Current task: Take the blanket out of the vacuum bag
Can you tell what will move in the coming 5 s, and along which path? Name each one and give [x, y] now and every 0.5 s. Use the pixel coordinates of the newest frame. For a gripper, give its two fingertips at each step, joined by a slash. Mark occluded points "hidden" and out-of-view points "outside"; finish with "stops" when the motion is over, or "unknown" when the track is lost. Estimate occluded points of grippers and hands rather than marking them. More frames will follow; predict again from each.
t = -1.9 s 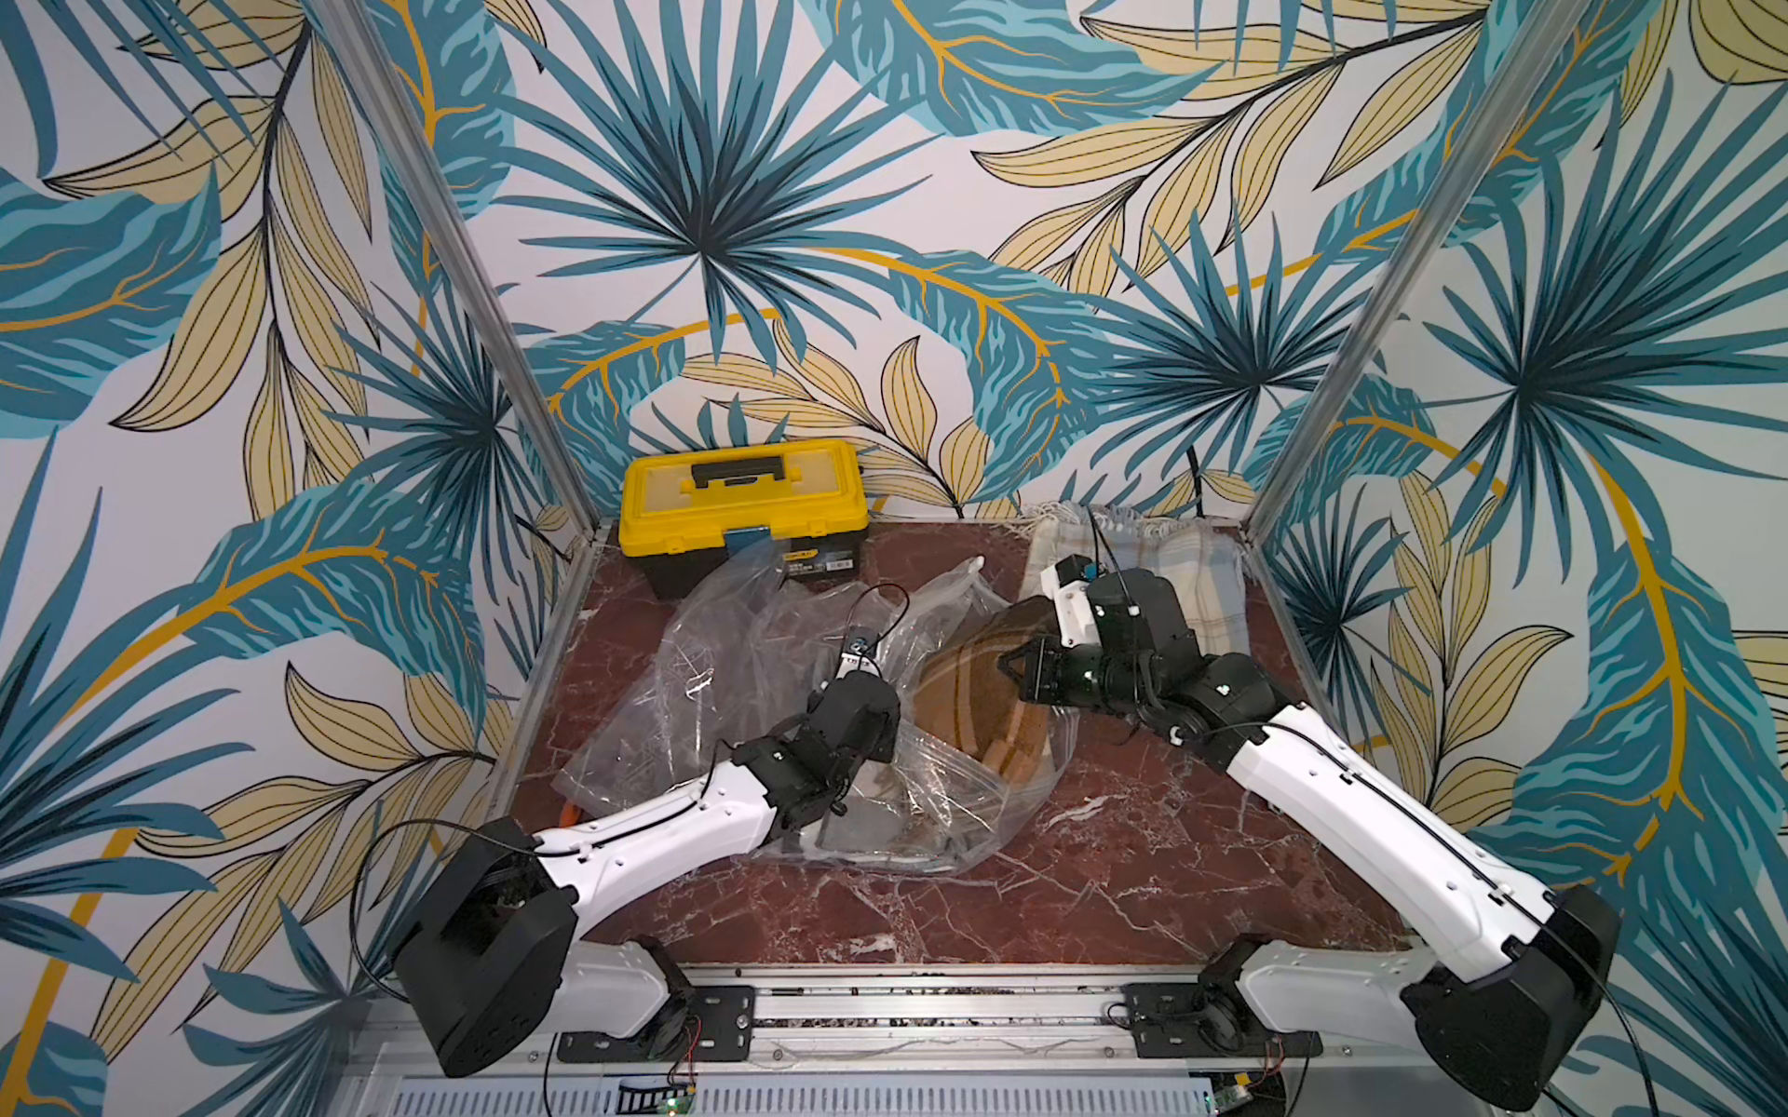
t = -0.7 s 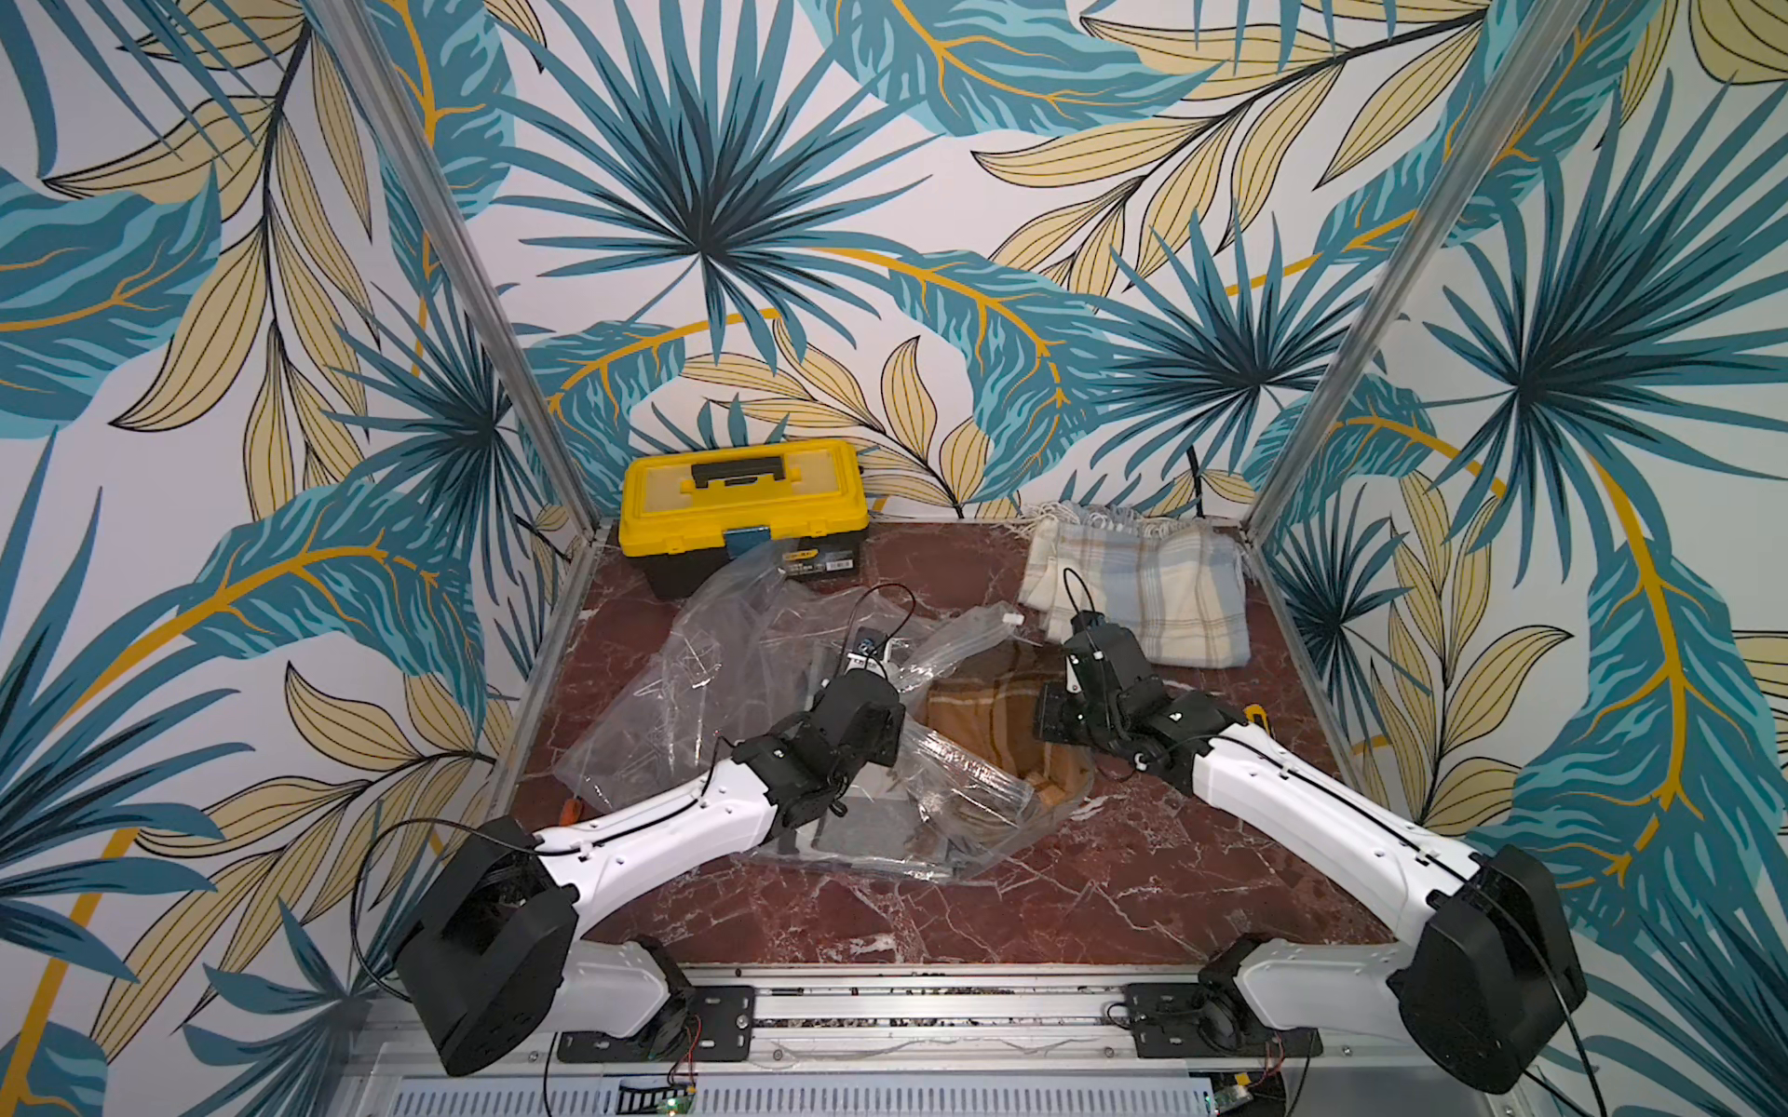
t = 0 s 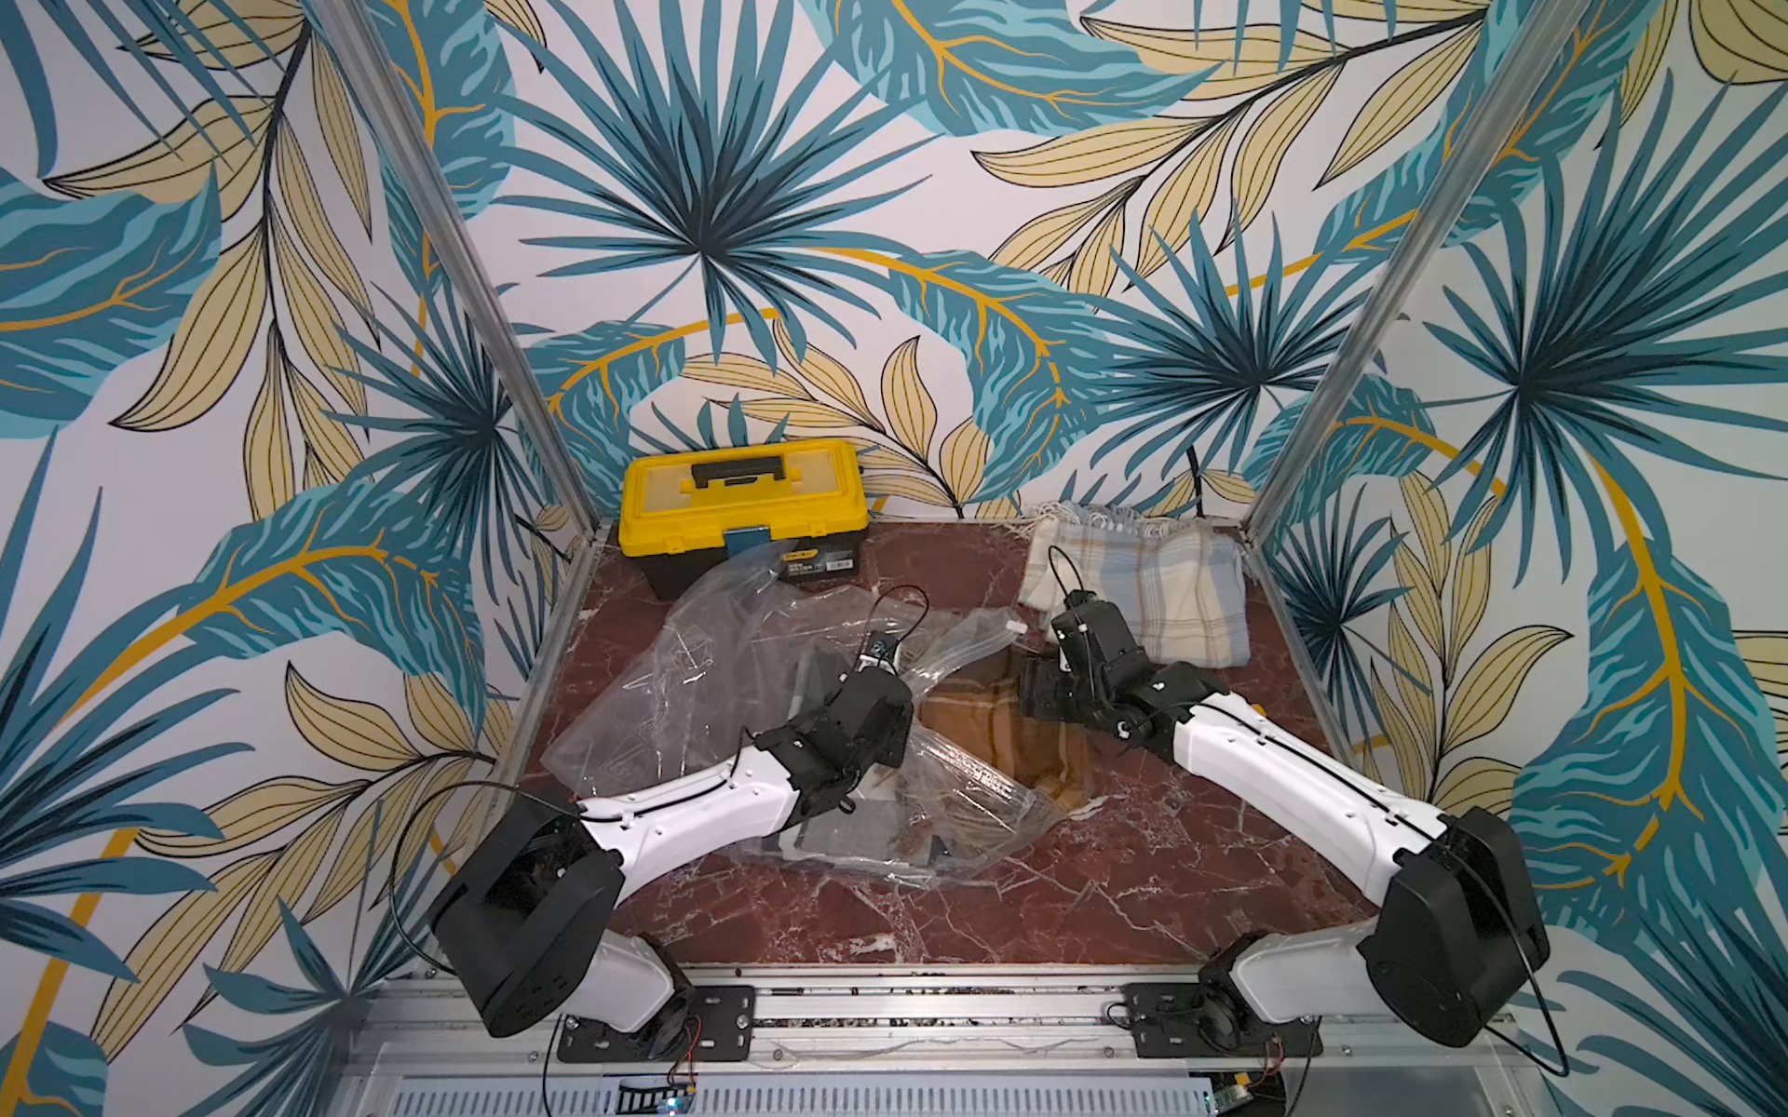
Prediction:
brown plaid blanket: [1000, 720] [998, 722] [991, 708] [1043, 669] [1118, 619] [1122, 561] [1126, 531] [1140, 589] [1159, 600] [1162, 617] [1164, 633]
grey patterned blanket: [869, 760] [869, 760] [864, 760] [859, 760] [854, 760] [838, 762] stops
robot's left gripper: [884, 703]/[884, 703] [883, 703]/[883, 703] [859, 704]/[859, 704] [847, 710]/[847, 710] [840, 715]/[840, 715] [818, 719]/[818, 719] [811, 724]/[811, 724] [809, 725]/[809, 725] [814, 729]/[814, 729] stops
robot's right gripper: [1020, 685]/[1069, 688] [1030, 694]/[1041, 695] [1019, 660]/[1019, 660] [1088, 587]/[1089, 587] [1156, 533]/[1156, 533] [1170, 465]/[1170, 466] [1183, 432]/[1183, 432] [1204, 546]/[1204, 546] [1226, 566]/[1250, 593] [1165, 519]/[1223, 539] [1098, 588]/[1157, 592]

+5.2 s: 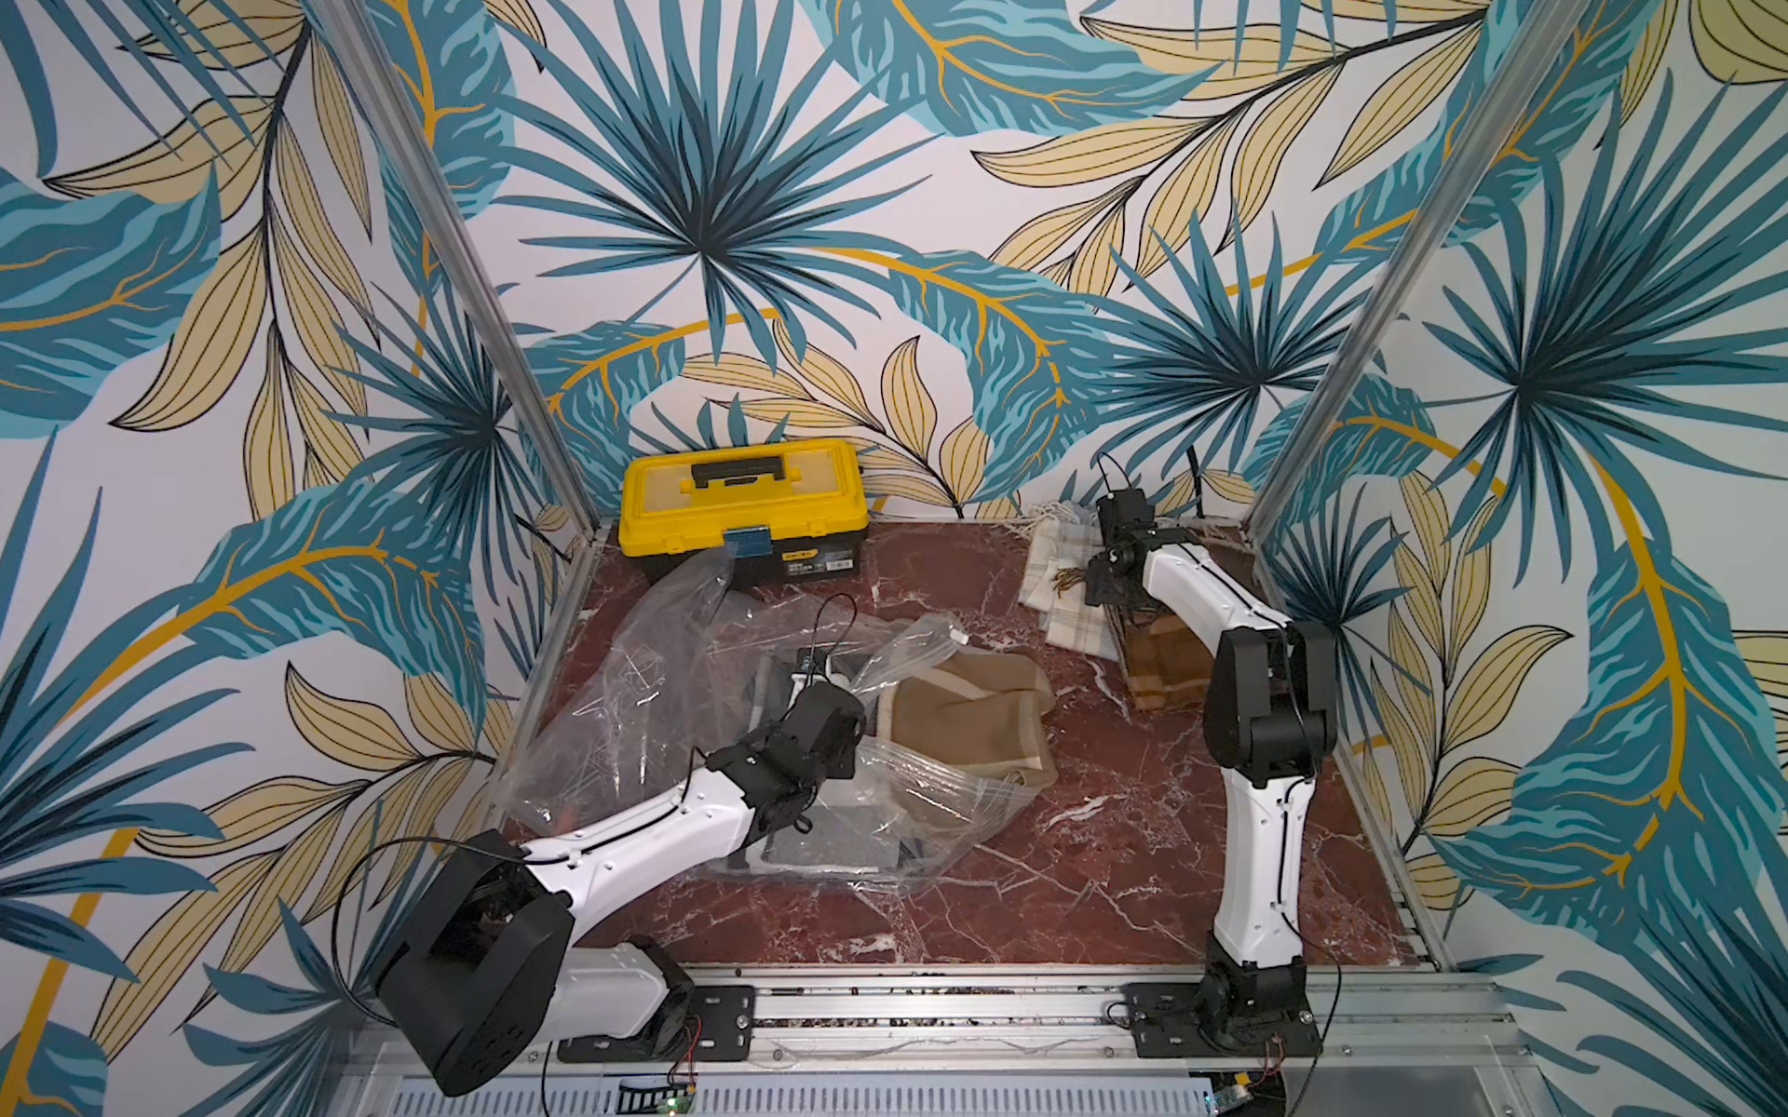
brown plaid blanket: [1165, 639] [1165, 639] [1165, 639] [1164, 639] [1162, 636] [1161, 631] [1159, 631] [1154, 634] [1154, 634] [1149, 613] [1115, 591]
robot's right gripper: [1109, 595]/[1168, 599] [1111, 612]/[1148, 615] [1126, 617]/[1127, 617] [1123, 607]/[1125, 608] [1125, 592]/[1129, 593] [1116, 596]/[1129, 599] [1103, 590]/[1131, 596] [1099, 600]/[1115, 603] [1109, 601]/[1109, 601] [1134, 524]/[1134, 524] [1088, 519]/[1088, 519]

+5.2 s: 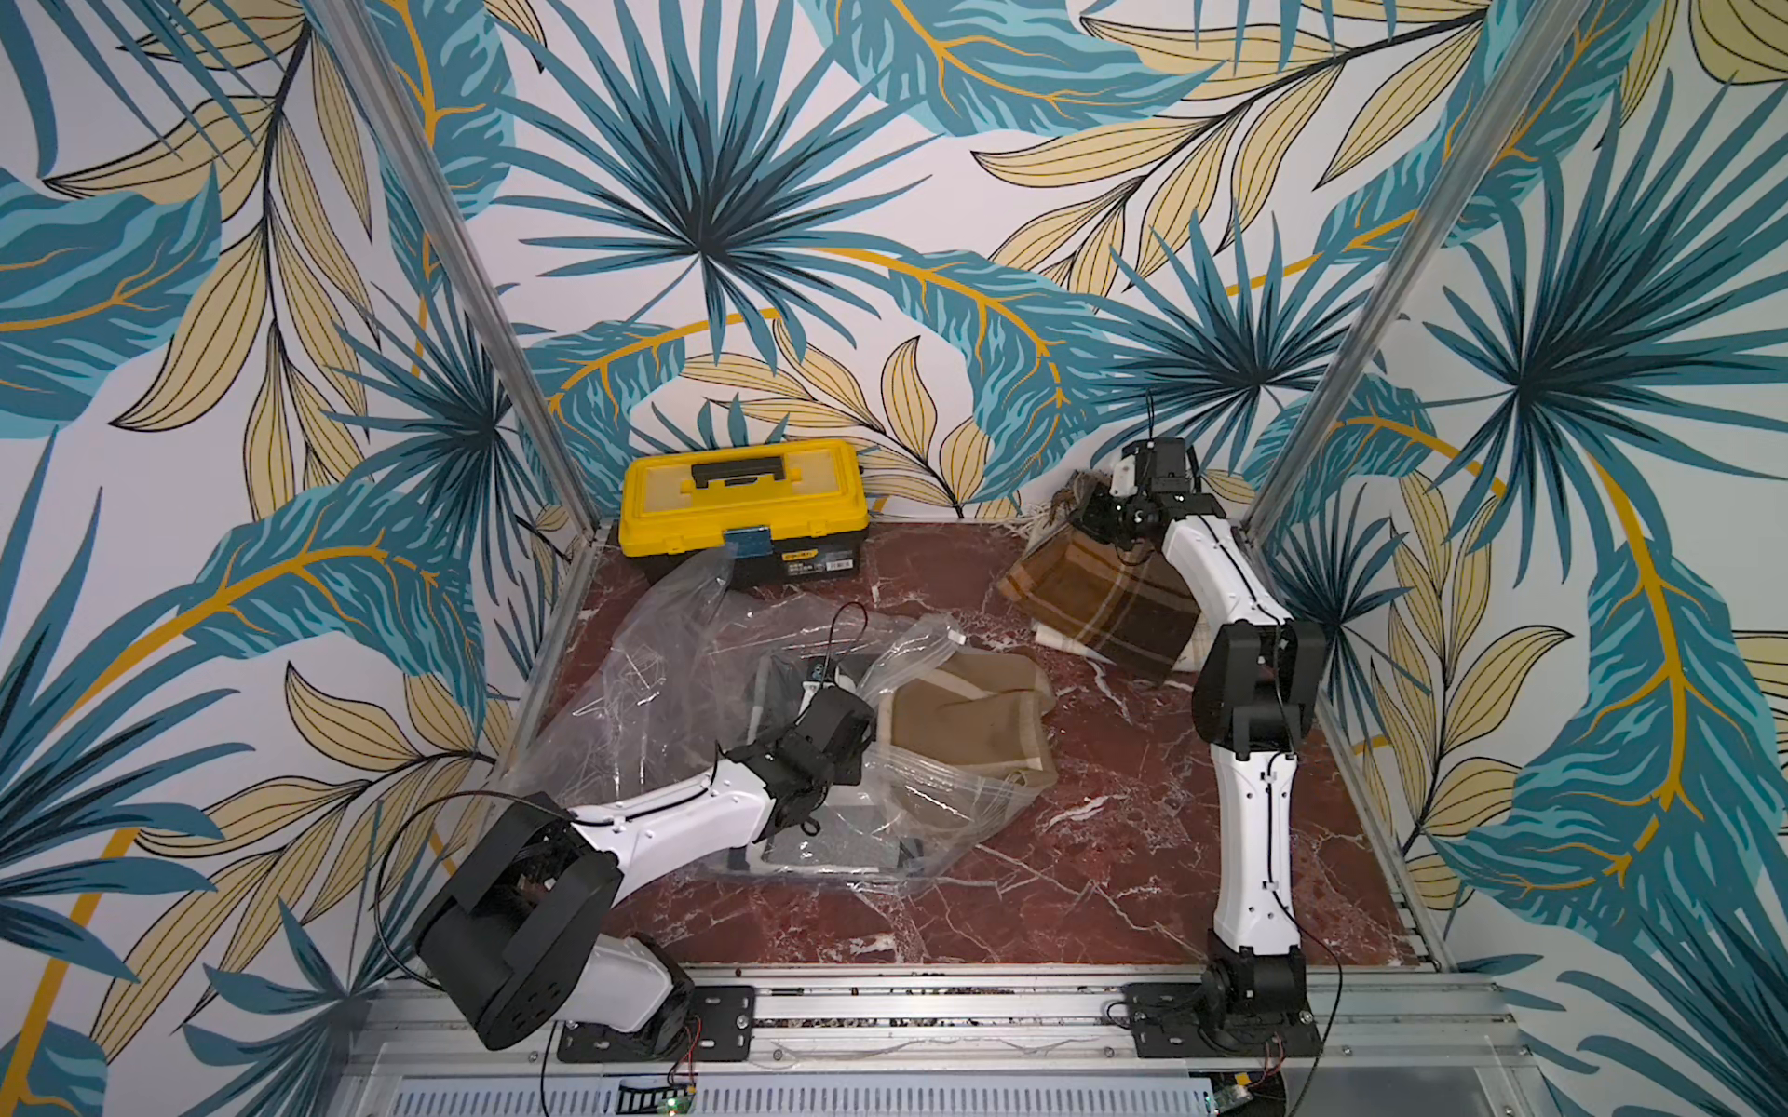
brown plaid blanket: [1104, 584] [1098, 582] [1101, 581] [1101, 581] [1101, 581] [1101, 581] [1101, 581] [1114, 571] [1122, 570] [1131, 571] [1147, 576]
robot's right gripper: [1072, 516]/[1073, 517] [1079, 525]/[1130, 547] [1156, 580]/[1198, 608] [1138, 582]/[1177, 610] [1159, 598]/[1205, 626] [1144, 598]/[1172, 619] [1151, 604]/[1153, 606] [1169, 555]/[1171, 556] [1172, 564]/[1191, 582] [1192, 572]/[1193, 573] [1230, 592]/[1230, 592]

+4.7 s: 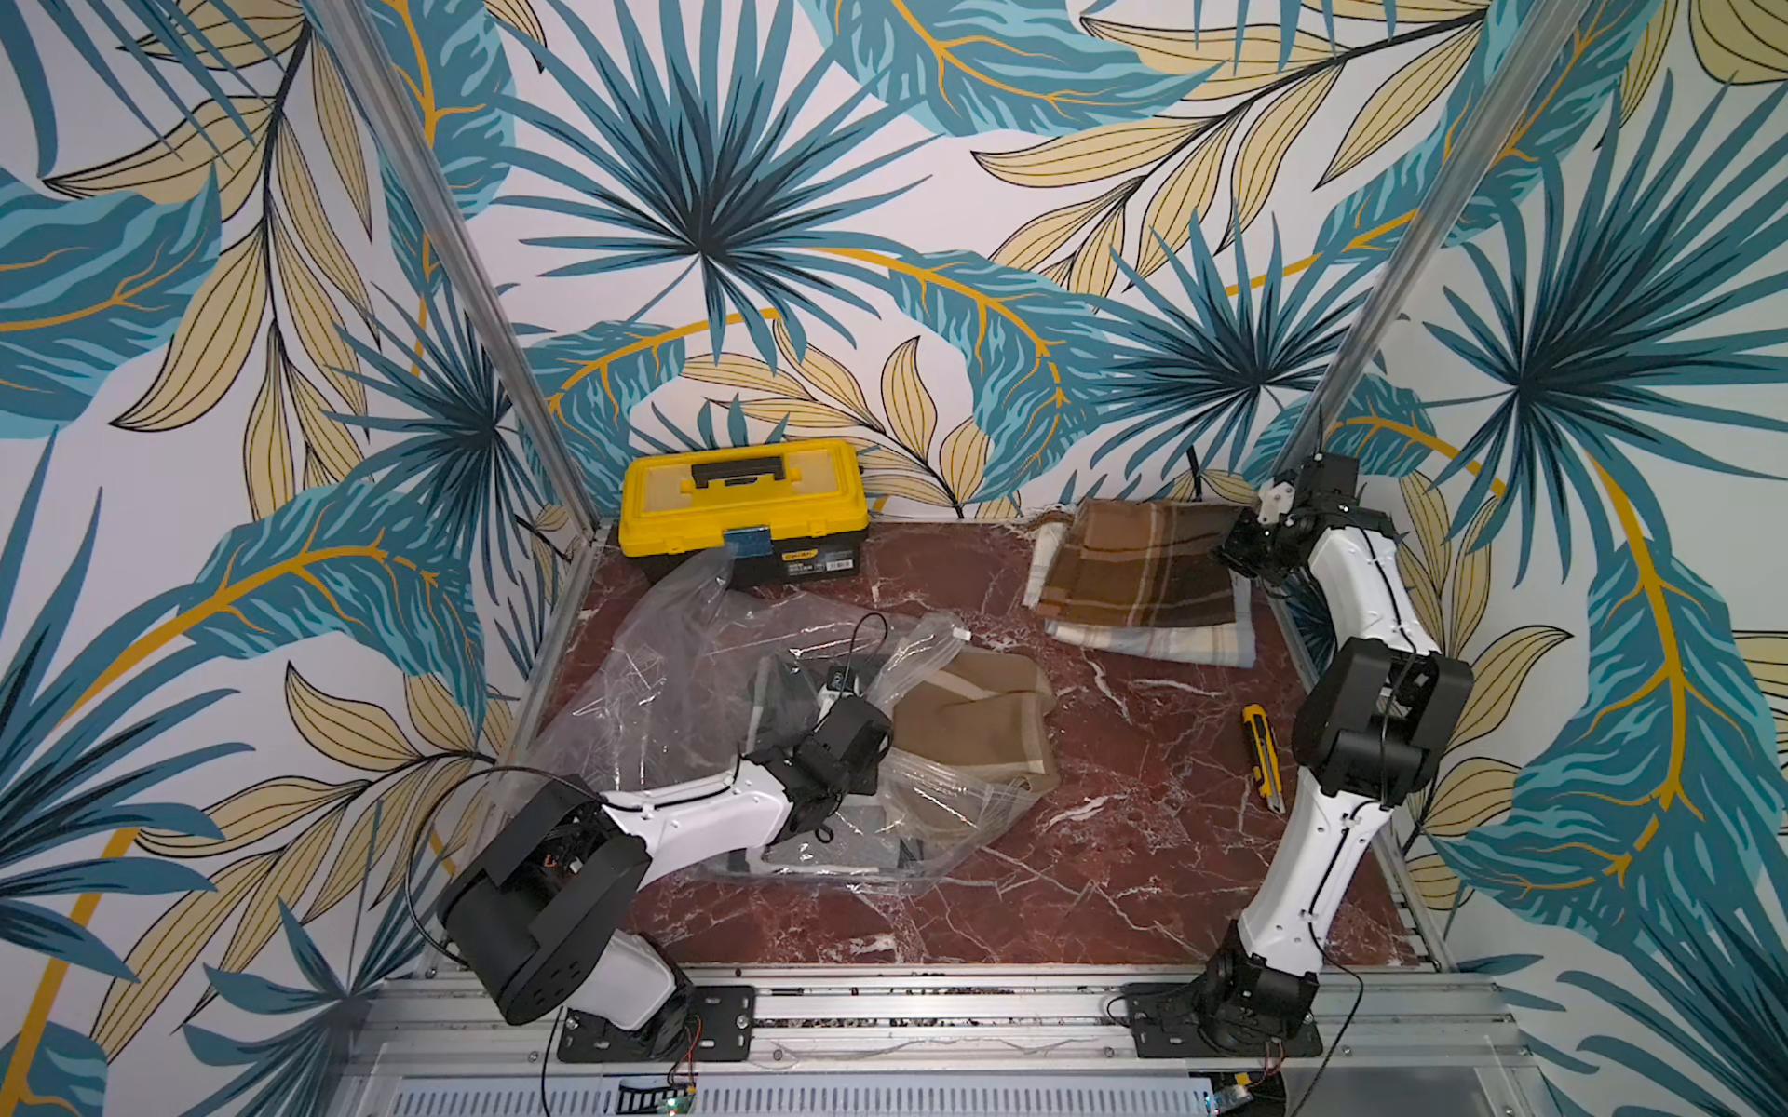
tan striped blanket: [964, 732] [964, 732] [964, 732] [965, 732] [968, 734] [969, 734] [969, 728] [973, 711] [975, 701] [976, 698] [987, 677]
robot's left gripper: [851, 746]/[851, 746] [852, 744]/[852, 744] [861, 744]/[861, 744] [866, 738]/[866, 738] [876, 713]/[876, 713] [865, 717]/[865, 717] stops
robot's right gripper: [1214, 553]/[1214, 553] [1218, 609]/[1237, 620] [1222, 562]/[1250, 583] [1165, 562]/[1192, 583] [1031, 636]/[1061, 651] [1010, 675]/[1039, 688] [1010, 678]/[1012, 679] [998, 629]/[1000, 630] [987, 633]/[995, 637] [993, 641]/[994, 642] [979, 582]/[980, 582]

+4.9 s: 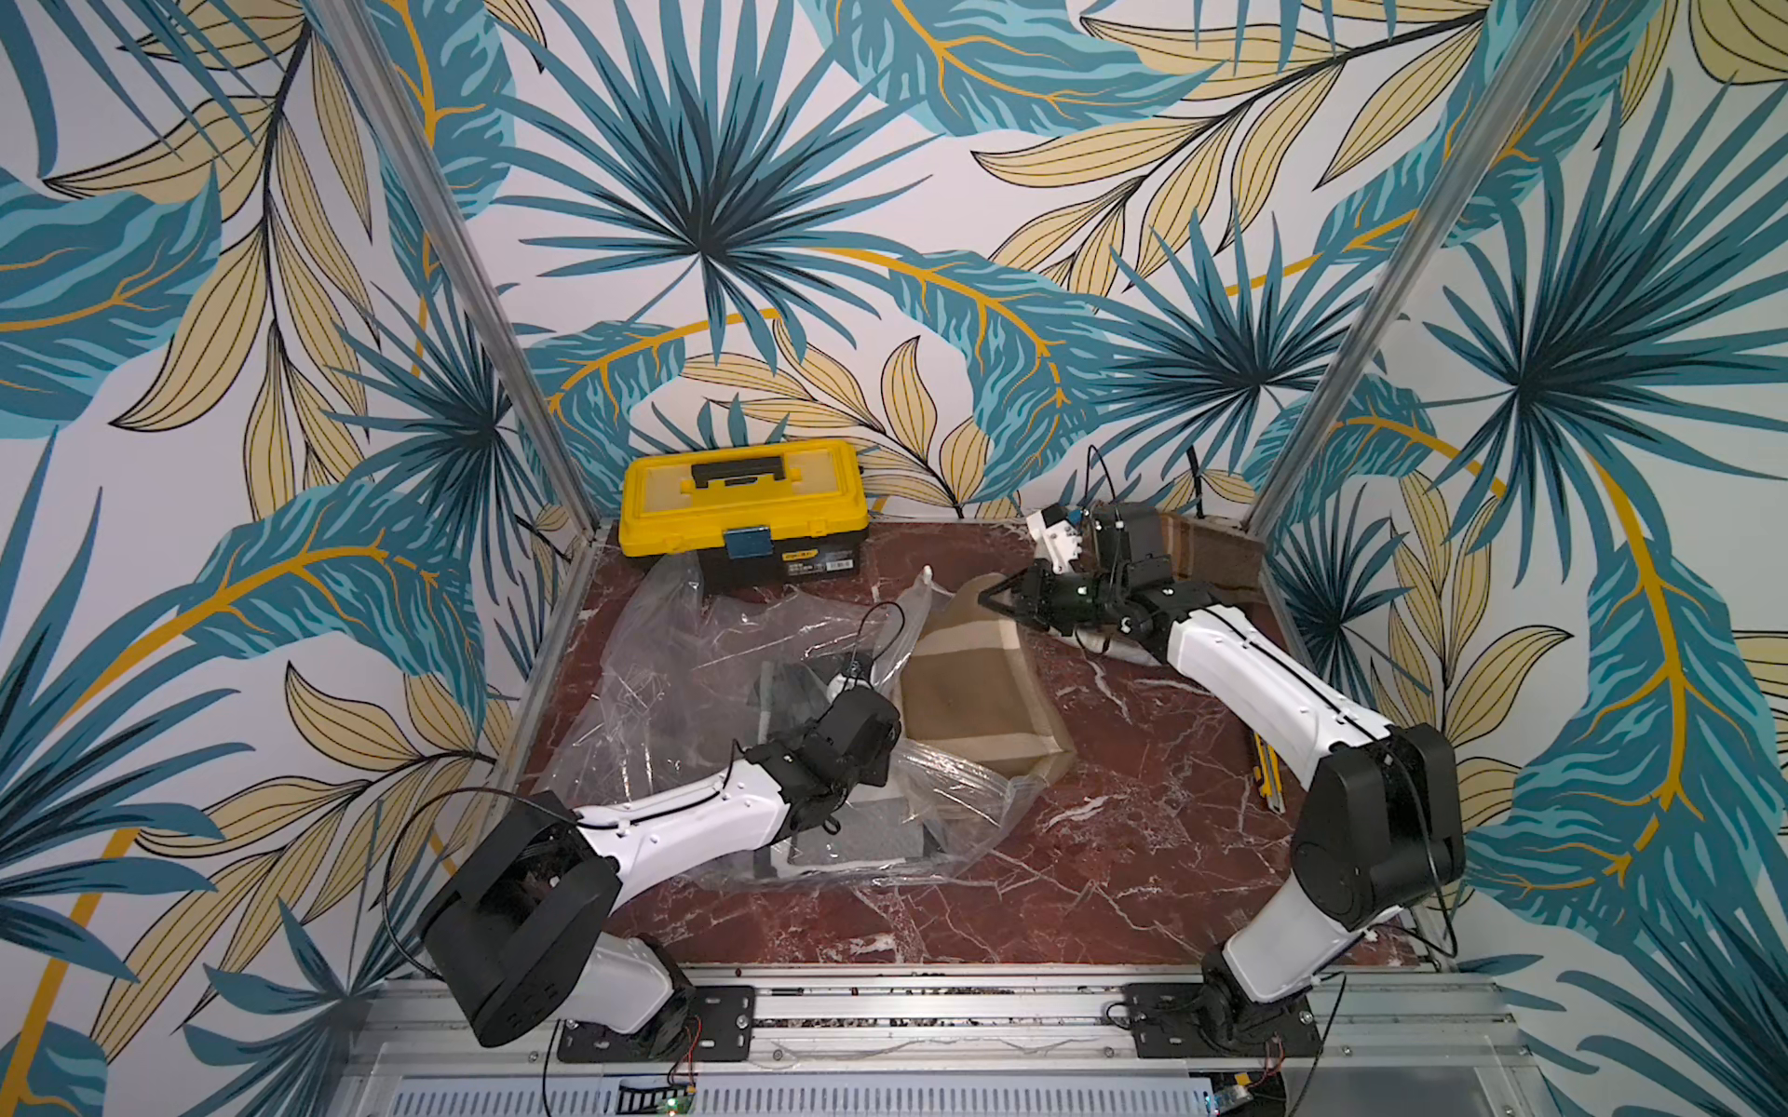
tan striped blanket: [981, 687] [1015, 639] [1063, 600] [1116, 582] [1151, 606] [1149, 620] [1154, 626] [1159, 626] [1158, 623] [1154, 616] [1203, 601]
robot's right gripper: [983, 598]/[984, 599] [1025, 524]/[1026, 524] [1118, 483]/[1119, 483] [1194, 513]/[1195, 513] [1279, 578]/[1280, 579] [1255, 598]/[1308, 627] [1078, 646]/[1128, 647] [1082, 660]/[1122, 658] [1093, 654]/[1095, 654] [1094, 597]/[1095, 598] [1207, 555]/[1208, 556]

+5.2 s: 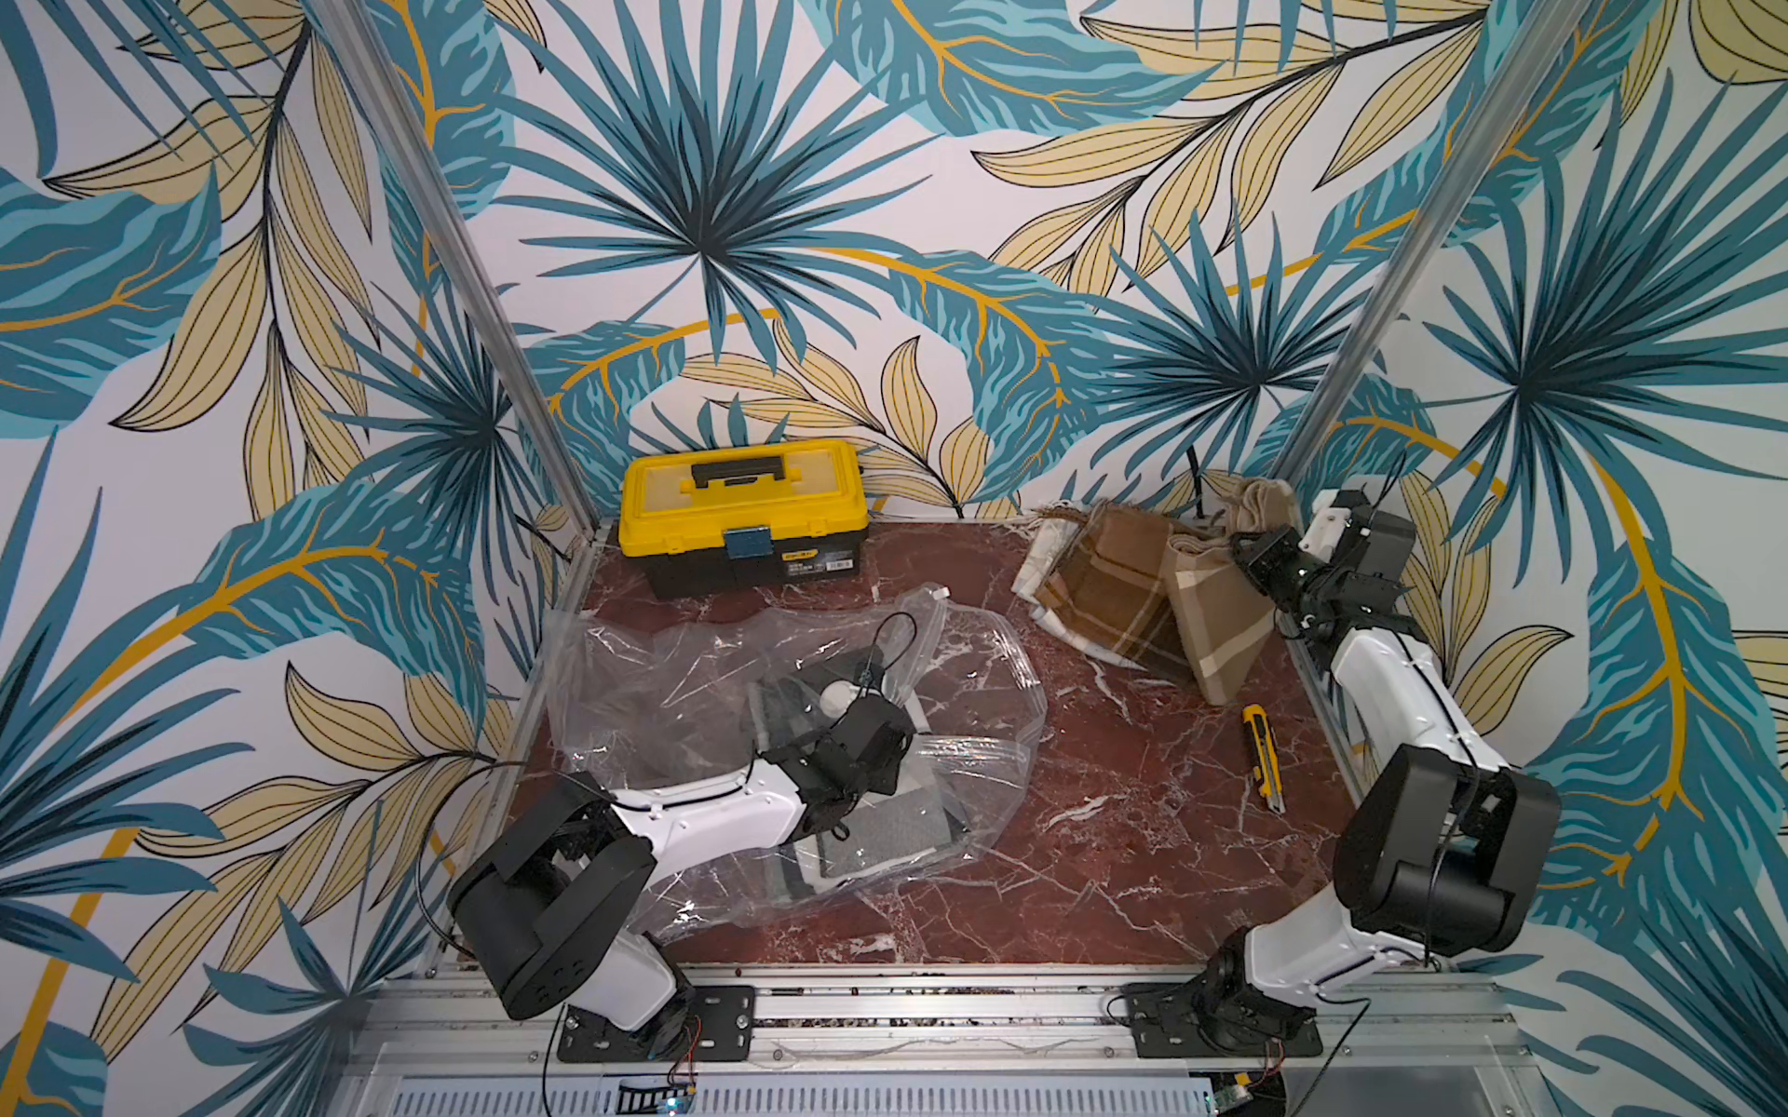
tan striped blanket: [1224, 595] [1252, 572] [1226, 581] [1193, 580] [1154, 569] [1138, 572] [1129, 572] [1130, 572] [1135, 572] [1142, 570] [1154, 564]
robot's right gripper: [1235, 537]/[1236, 539] [1275, 519]/[1277, 520] [1244, 529]/[1246, 531] [1193, 516]/[1194, 517] [1124, 501]/[1125, 503] [1102, 520]/[1113, 528] [1135, 530]/[1177, 554] [1153, 621]/[1188, 650] [1166, 639]/[1184, 654] [1188, 632]/[1189, 633] [1222, 629]/[1222, 629]

